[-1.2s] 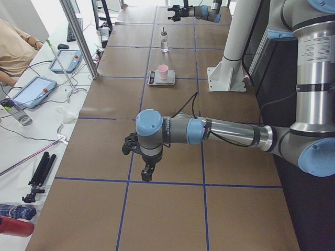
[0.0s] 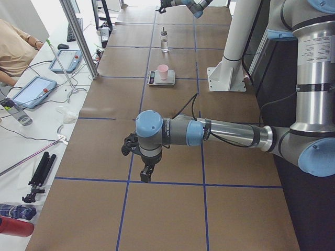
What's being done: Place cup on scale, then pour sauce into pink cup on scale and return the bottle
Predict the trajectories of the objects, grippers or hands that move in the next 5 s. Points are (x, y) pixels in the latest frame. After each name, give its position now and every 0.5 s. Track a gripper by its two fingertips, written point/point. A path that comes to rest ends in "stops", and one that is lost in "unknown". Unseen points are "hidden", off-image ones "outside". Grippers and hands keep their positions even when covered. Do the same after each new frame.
robot's right gripper: (156, 12)/(155, 1) (152, 10)/(150, 1) (156, 8)/(155, 2) (166, 3)/outside (170, 4)/outside (169, 5)/(169, 1) stops

